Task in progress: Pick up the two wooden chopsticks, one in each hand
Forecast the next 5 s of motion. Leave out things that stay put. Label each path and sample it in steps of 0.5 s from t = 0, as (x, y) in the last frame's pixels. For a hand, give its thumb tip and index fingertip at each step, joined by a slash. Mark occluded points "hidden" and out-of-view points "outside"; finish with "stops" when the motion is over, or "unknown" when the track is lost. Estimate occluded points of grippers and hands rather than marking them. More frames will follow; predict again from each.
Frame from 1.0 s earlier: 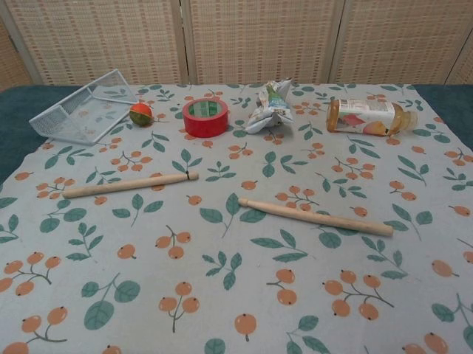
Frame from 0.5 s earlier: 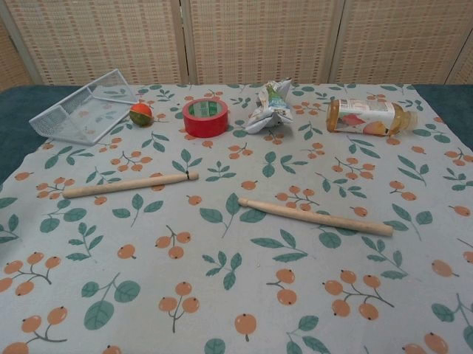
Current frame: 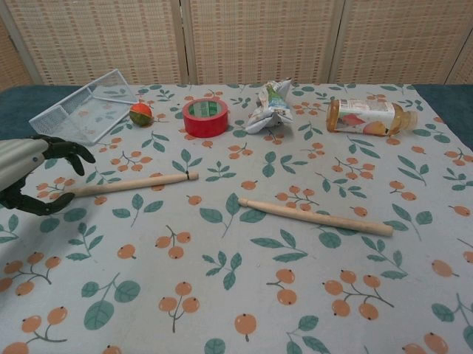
wooden stick with black ring: (130, 185) (130, 185) (129, 185) (127, 190) (125, 193) (122, 196) (122, 197) (124, 192) (117, 176) (84, 163) (76, 160)
orange and green ball: (140, 114) (140, 114) (140, 114) (139, 115) (137, 116) (133, 118) (129, 119) stops
left robot hand: (72, 195)/(93, 161) (100, 200)/(117, 172) (109, 199)/(120, 181) (108, 195)/(117, 183) (106, 194)/(114, 186) (103, 196)/(112, 188) (101, 201)/(109, 190) (102, 198)/(108, 187) (95, 187)/(101, 173) (65, 174)/(71, 161) (58, 171)/(63, 158)
right robot hand: outside outside outside outside outside outside outside outside outside (421, 233)/(393, 181) (355, 240)/(341, 213)

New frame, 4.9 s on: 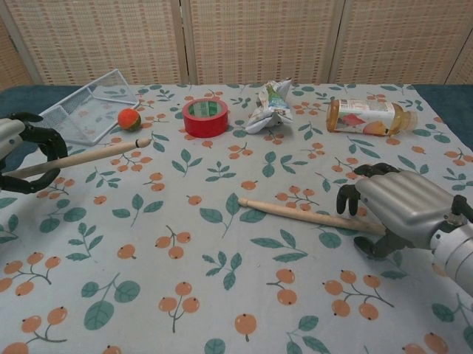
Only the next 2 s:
wooden stick with black ring: (76, 159) (74, 163) (70, 163) (73, 159) (103, 144)
plain wooden stick: (316, 218) (316, 221) (315, 226) (314, 204) (268, 167)
left robot hand: (58, 170)/(63, 157) (57, 173)/(62, 160) (53, 173)/(59, 161) (55, 171)/(60, 158) (82, 158)/(87, 144)
right robot hand: (356, 240)/(340, 211) (353, 240)/(343, 222) (351, 243)/(344, 226) (348, 223)/(343, 205) (306, 193)/(301, 173)

